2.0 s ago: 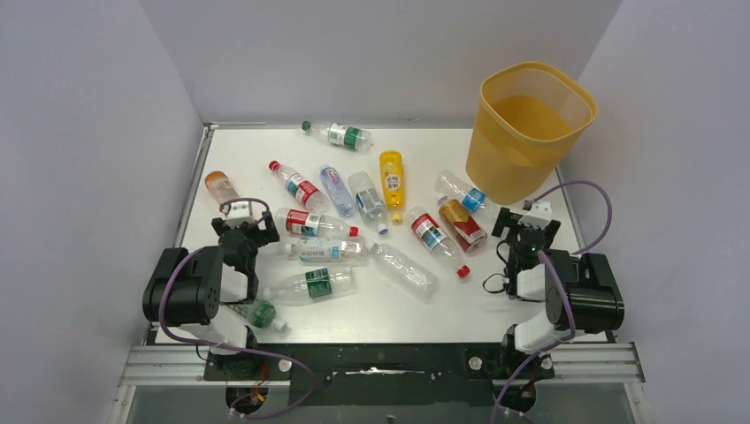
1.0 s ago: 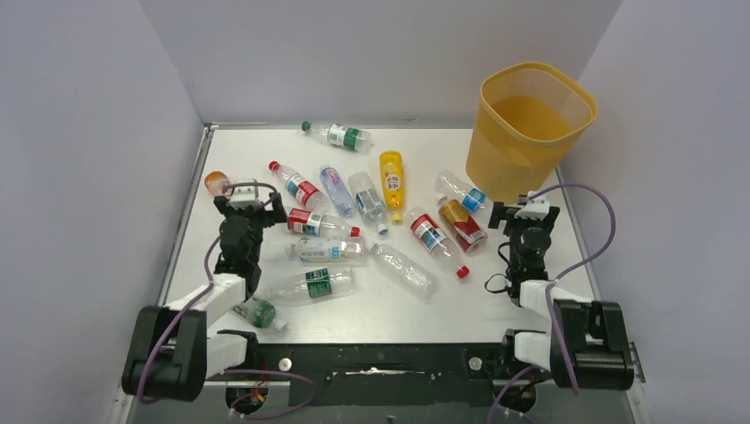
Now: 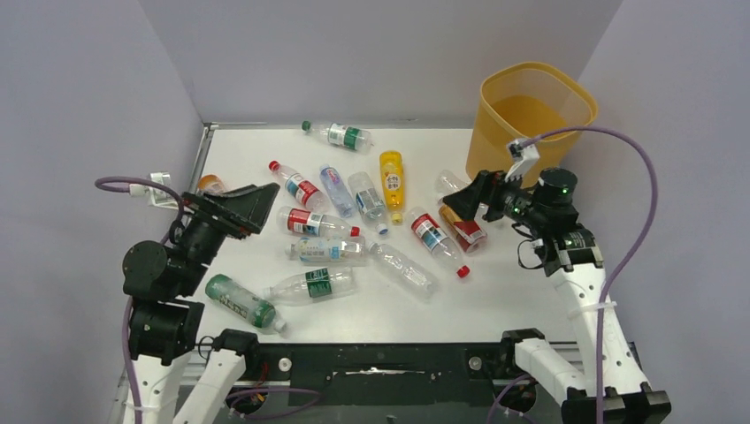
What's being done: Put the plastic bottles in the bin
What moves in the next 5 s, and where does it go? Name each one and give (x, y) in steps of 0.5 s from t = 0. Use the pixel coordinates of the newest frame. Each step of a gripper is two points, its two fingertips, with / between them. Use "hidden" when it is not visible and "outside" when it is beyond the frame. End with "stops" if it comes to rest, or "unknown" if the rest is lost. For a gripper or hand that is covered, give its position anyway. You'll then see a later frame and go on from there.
clear unlabeled bottle: (404, 271) (404, 271) (404, 271) (404, 269) (402, 265) (398, 258) (419, 221) (480, 135) (563, 73) (545, 106) hidden
robot's left gripper: (259, 185)/(278, 182) (305, 217)/(311, 215) (305, 210)/(320, 204) (303, 232)/(320, 220) (303, 234)/(320, 224) (304, 234)/(321, 224) (305, 237)/(321, 227) (308, 243)/(324, 232) stops
robot's right gripper: (445, 199)/(470, 194) (414, 228)/(442, 220) (400, 219)/(435, 204) (401, 251)/(429, 235) (392, 273)/(417, 255) (396, 278)/(412, 265) (401, 254)/(418, 242) (466, 144)/(490, 141) (550, 75)/(576, 81) (544, 68)/(576, 80) (494, 95)/(532, 101)

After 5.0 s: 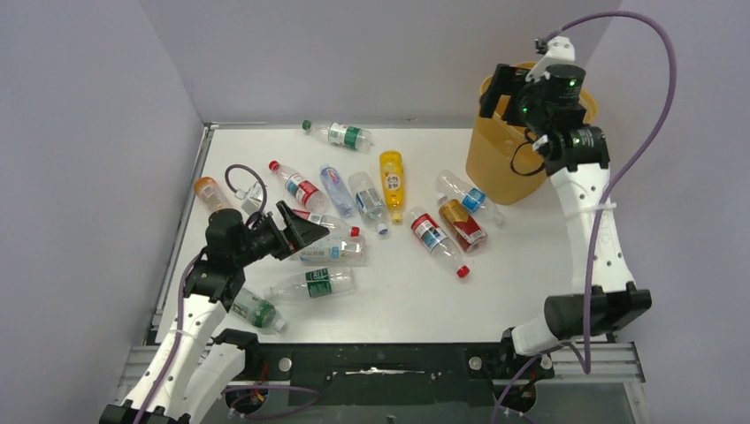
red-capped bottle with red and blue label: (437, 241) (437, 241) (437, 241) (437, 241) (437, 241) (437, 241) (437, 241) (434, 237) (418, 243) (412, 240) (419, 175)
robot's left gripper: (311, 240)/(327, 230) (308, 239)/(325, 230) (311, 237)/(329, 221) (305, 238)/(326, 226) (294, 255)/(316, 247) (299, 260)/(323, 249) (308, 254)/(331, 241) (313, 261)/(338, 251) (304, 269)/(330, 261) (301, 275)/(327, 267) (302, 274)/(327, 266)
robot's right gripper: (484, 98)/(522, 103) (469, 173)/(507, 173) (449, 178)/(482, 181) (450, 200)/(484, 201) (454, 224)/(488, 226) (451, 243)/(481, 246) (444, 248)/(470, 248) (429, 261)/(456, 257) (418, 275)/(429, 272) (417, 271)/(427, 268) (422, 212)/(433, 210)

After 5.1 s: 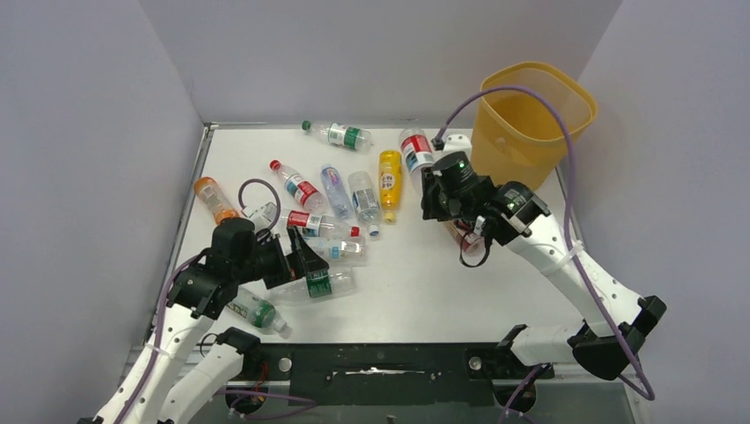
red-capped bottle with red and blue label: (421, 165) (536, 99) (545, 105) hidden hidden hidden hidden hidden hidden hidden hidden
amber tea bottle with red label: (462, 224) (462, 224) (462, 224) (462, 224) (462, 224) (462, 224) (461, 224) (459, 224) (442, 227) (426, 203) (459, 130)
robot's right gripper: (427, 202)/(439, 201) (523, 135)/(536, 138) (526, 129)/(558, 139) (511, 120)/(547, 129) (451, 186)/(488, 186) (452, 216)/(486, 219) (456, 221)/(488, 224) (451, 230)/(483, 230) (437, 245)/(457, 242) (418, 240)/(439, 235) (440, 150)/(466, 147)

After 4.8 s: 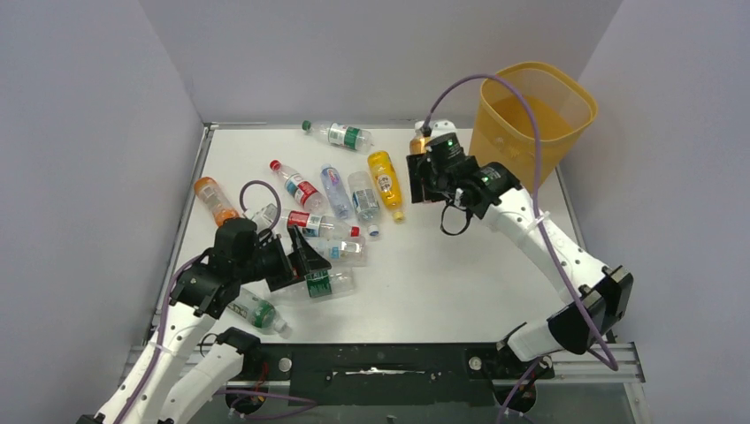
amber tea bottle with red label: (424, 164) (509, 80) (580, 82) (517, 137) hidden hidden hidden hidden hidden hidden hidden
robot's left gripper: (305, 276)/(329, 265) (305, 280)/(328, 269) (304, 280)/(328, 268) (296, 279)/(323, 267) (277, 270)/(310, 264) (292, 267)/(325, 271) (312, 271)/(343, 284) (312, 265)/(341, 282) (318, 268)/(345, 287) (320, 269)/(347, 287) (334, 274)/(348, 286)
robot's right gripper: (418, 190)/(441, 185) (490, 108)/(518, 109) (554, 105)/(579, 112) (534, 104)/(567, 115) (476, 131)/(511, 134) (450, 169)/(485, 167) (448, 182)/(483, 181) (448, 189)/(482, 187) stops

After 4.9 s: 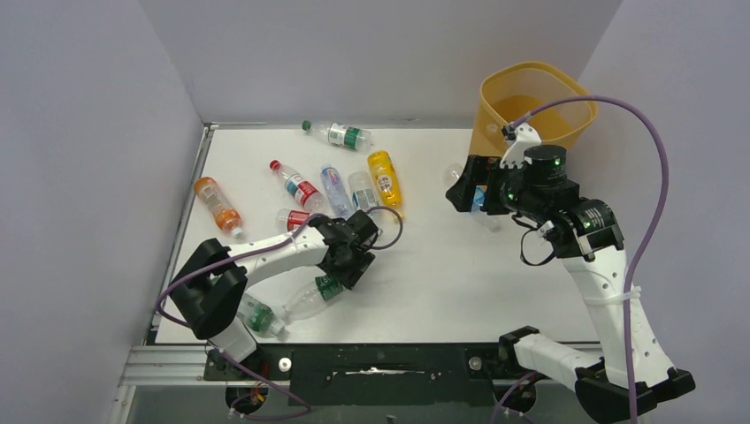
clear bottle with dark green label: (322, 290) (353, 266) (379, 232) (400, 191) (401, 189) (402, 188) (421, 180) (444, 191) (446, 193) (516, 89) (576, 70)
green tea bottle with white cap: (246, 309) (250, 307) (253, 296) (259, 286) stops
robot's left gripper: (332, 274)/(347, 285) (363, 248)/(380, 258) (381, 210)/(399, 214) (396, 168)/(410, 164) (397, 166)/(407, 157) (390, 168)/(400, 158) (349, 156)/(367, 144) (321, 190)/(343, 183) (320, 212)/(343, 207) stops
robot's right gripper: (448, 193)/(482, 192) (450, 195)/(485, 194) (455, 203)/(489, 199) (429, 212)/(460, 205) (386, 217)/(418, 206) (391, 202)/(412, 196) (408, 193)/(428, 188) (438, 204)/(458, 199) (437, 207)/(457, 203) (502, 97)/(523, 102) (561, 67)/(585, 79)

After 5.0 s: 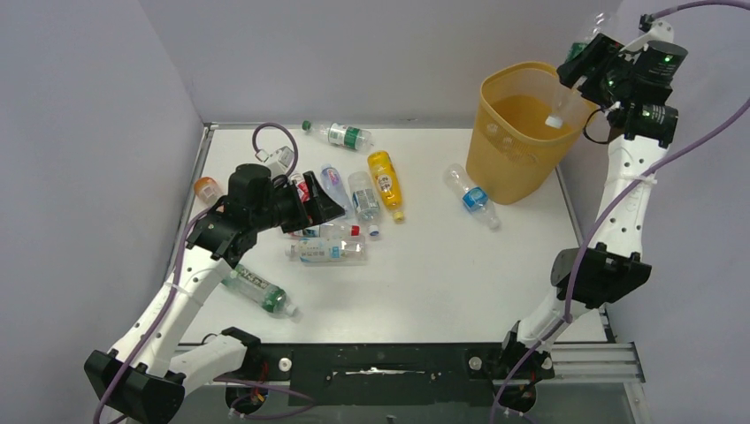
clear bottle with dark green label: (580, 69) hidden hidden hidden hidden (521, 129) stops
clear bottle with pale blue and white label: (328, 249) (328, 249) (328, 249) (328, 250) (327, 250) (329, 253) (335, 259) (341, 264) (349, 236) (366, 207) (380, 203)
robot's left gripper: (318, 218)/(343, 211) (315, 228)/(340, 218) (312, 238)/(340, 227) (319, 242)/(351, 244) (321, 237)/(352, 247) (321, 238)/(349, 253) (332, 245)/(358, 261) (341, 248)/(358, 257) (351, 226)/(369, 231) (360, 193)/(375, 189) (374, 195)/(385, 188)
robot's right gripper: (558, 68)/(584, 81) (528, 81)/(560, 93) (455, 131)/(492, 129) (429, 188)/(464, 183) (433, 193)/(468, 188) (433, 195)/(468, 190) (434, 198)/(468, 193) (436, 200)/(471, 195) (437, 208)/(470, 203) (415, 219)/(446, 213) (378, 231)/(411, 222)

